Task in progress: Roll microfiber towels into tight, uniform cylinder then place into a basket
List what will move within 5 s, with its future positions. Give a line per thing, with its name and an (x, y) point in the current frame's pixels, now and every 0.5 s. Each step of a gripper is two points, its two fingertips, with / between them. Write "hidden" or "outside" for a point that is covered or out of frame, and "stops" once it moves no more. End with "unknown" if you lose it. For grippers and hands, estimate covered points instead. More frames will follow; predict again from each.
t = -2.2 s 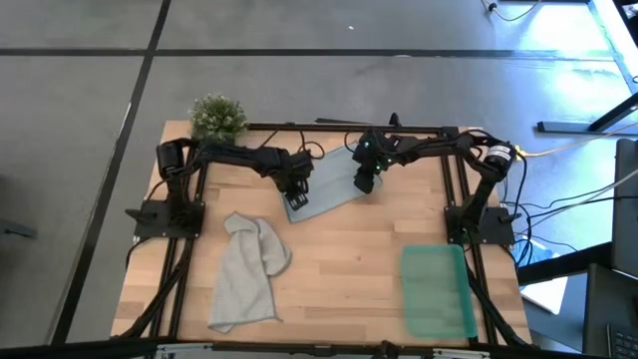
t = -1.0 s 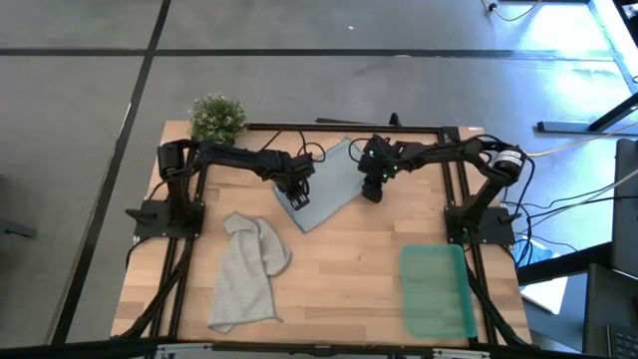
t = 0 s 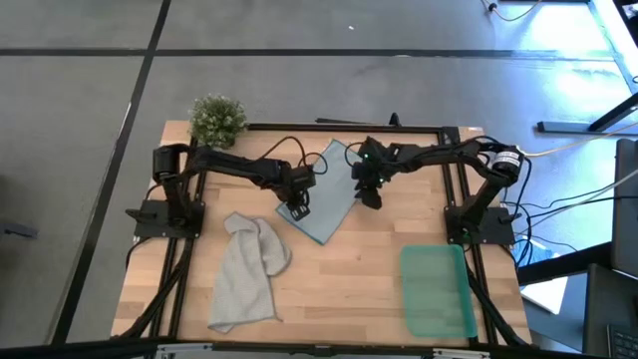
light blue microfiber towel: (325, 190) (327, 192) (330, 190) (330, 190) (330, 190) (330, 191) (331, 188) (332, 180) (334, 171) (337, 166) (337, 166)
robot's left gripper: (296, 199)/(298, 203) (298, 209)/(300, 214) (304, 206)/(307, 211) (305, 193)/(307, 198) (302, 197)/(304, 202) (302, 197)/(304, 203) (302, 198)/(304, 203) (297, 196)/(299, 201) (293, 189)/(296, 194) (293, 186)/(296, 191) (292, 183)/(295, 188)
robot's right gripper: (356, 197)/(356, 189) (353, 191)/(354, 183) (349, 181)/(350, 173) (359, 232)/(355, 223) (354, 240)/(349, 231) (350, 239)/(347, 234) (347, 230)/(347, 230) (341, 202)/(341, 202) (350, 166)/(350, 166) (354, 158)/(354, 158) (354, 161)/(354, 157)

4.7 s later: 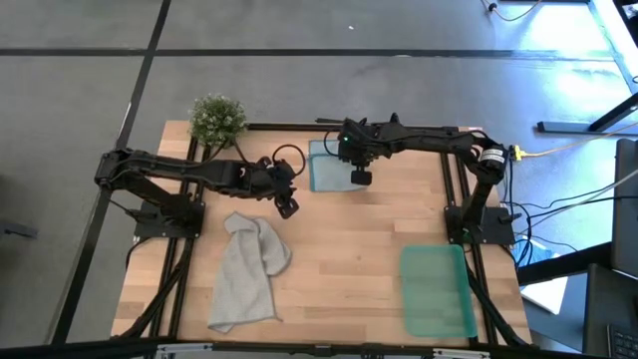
light blue microfiber towel: (337, 166) (337, 166) (337, 166) (336, 172) (332, 198) (331, 210) stops
robot's left gripper: (292, 184)/(295, 189) (292, 183)/(295, 188) (292, 184)/(295, 188) (292, 184)/(295, 188) (292, 184)/(295, 189) (290, 185)/(293, 190) (292, 200)/(294, 205) (293, 212)/(293, 218) (294, 211)/(294, 217) (296, 214)/(296, 221) (299, 223)/(299, 230)
robot's right gripper: (354, 159)/(354, 159) (354, 163)/(354, 155) (349, 179)/(350, 170) (353, 195)/(354, 186) (350, 228)/(349, 220) (356, 231)/(353, 221) (366, 242)/(363, 232) (360, 238)/(357, 228) stops

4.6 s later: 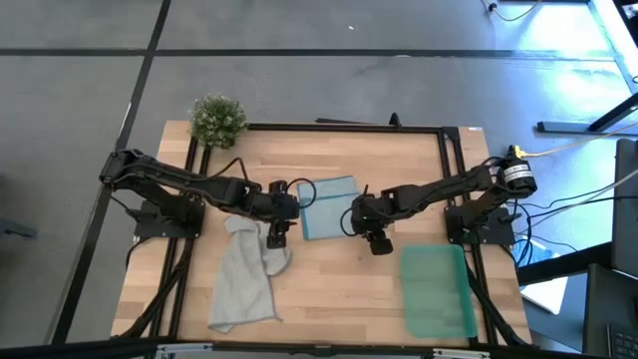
robot's left gripper: (296, 216)/(296, 223) (300, 223)/(300, 230) (301, 222)/(302, 230) (301, 222)/(301, 230) (301, 222)/(301, 229) (301, 222)/(301, 230) (317, 224)/(319, 230) (330, 217)/(333, 222) (329, 212)/(333, 217) (330, 212)/(333, 217) (327, 220)/(330, 225)
robot's right gripper: (363, 237)/(360, 227) (365, 236)/(362, 226) (365, 233)/(363, 226) (363, 230)/(362, 230) (351, 217)/(351, 216) (349, 198)/(349, 198) stops

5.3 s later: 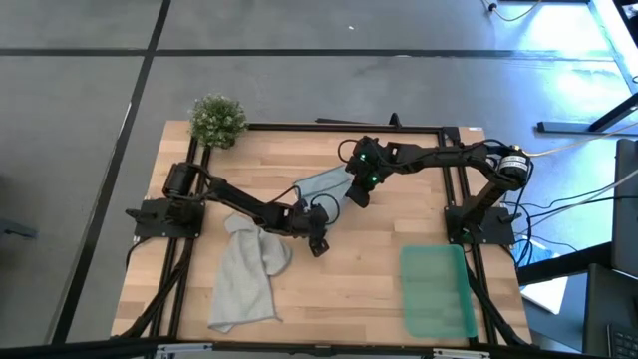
robot's left gripper: (323, 225)/(326, 231) (314, 226)/(317, 232) (314, 231)/(314, 232) (315, 228)/(315, 228) (311, 229)/(311, 229) (304, 217)/(304, 218) (300, 199)/(300, 199) (299, 200)/(299, 200) stops
robot's right gripper: (346, 195)/(346, 195) (346, 195)/(346, 195) (346, 196)/(346, 195) (343, 189)/(343, 188) (334, 189)/(334, 188) (336, 191)/(336, 191) (337, 192)/(337, 192) (333, 193)/(334, 191) (338, 193)/(338, 186) (338, 199)/(337, 192) (338, 200)/(338, 193)

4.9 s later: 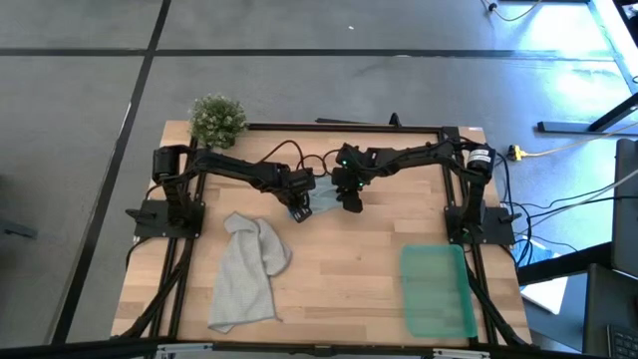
light blue microfiber towel: (318, 196) (317, 196) (317, 196) (318, 196) (319, 200) (320, 206) (322, 211) (324, 209) (325, 201) (325, 194) (324, 192)
robot's right gripper: (338, 200)/(338, 193) (338, 199)/(338, 192) (338, 194)/(337, 187) (342, 203)/(340, 196) (344, 207)/(342, 200) (345, 202)/(345, 201) (349, 217)/(349, 217) (345, 204)/(345, 204) (347, 196)/(347, 196) (346, 187)/(346, 187) (344, 187)/(344, 187)

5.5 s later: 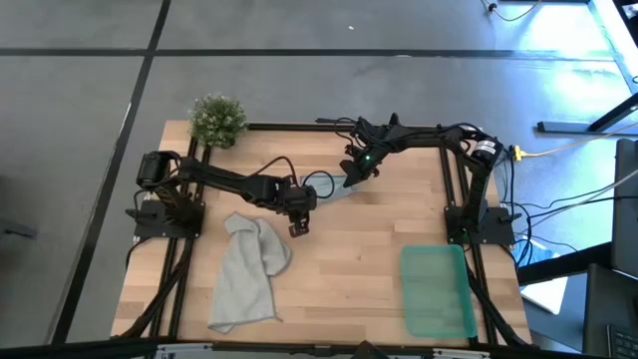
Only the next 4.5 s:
robot's left gripper: (304, 205)/(305, 211) (305, 202)/(307, 207) (303, 201)/(305, 206) (302, 206)/(303, 206) (304, 211)/(304, 211) (307, 208)/(307, 208) (303, 190)/(303, 190) stops

